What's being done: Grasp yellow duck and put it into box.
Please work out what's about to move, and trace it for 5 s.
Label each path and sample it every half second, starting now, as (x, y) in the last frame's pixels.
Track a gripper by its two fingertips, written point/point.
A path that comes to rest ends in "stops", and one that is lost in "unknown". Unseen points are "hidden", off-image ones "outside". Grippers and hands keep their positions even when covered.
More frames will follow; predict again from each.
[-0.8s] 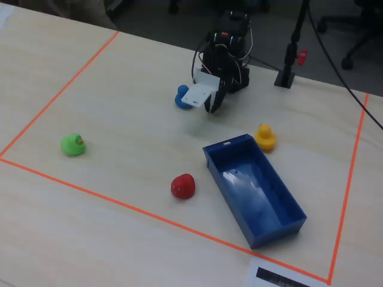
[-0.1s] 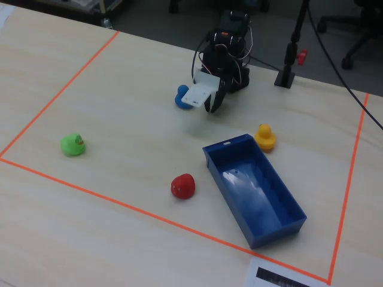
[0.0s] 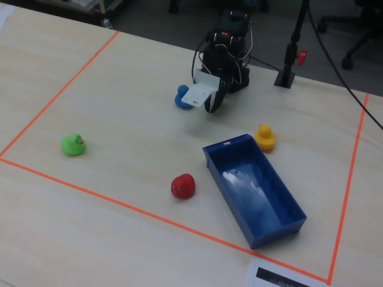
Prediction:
black robot gripper: (208, 112)/(212, 113) (208, 112)/(212, 113) (208, 112)/(212, 113) (208, 112)/(212, 113) (208, 112)/(212, 113) (218, 96)/(236, 102) (235, 99)/(259, 105) (249, 110)/(274, 114) (254, 118)/(280, 122) (255, 125)/(280, 128) (255, 129)/(275, 133)

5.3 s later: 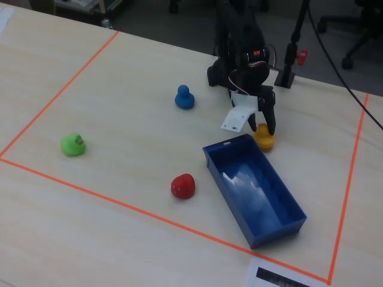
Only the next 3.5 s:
yellow rubber duck: (264, 138) (257, 127) (254, 139) (251, 156) (248, 173) (246, 184) stops
black robot gripper: (254, 132)/(272, 135) (251, 120)/(263, 125) (248, 132)/(260, 137) (245, 150)/(258, 155) (239, 156)/(251, 160) (219, 111)/(226, 112) (209, 102)/(213, 102) (207, 111)/(212, 112)

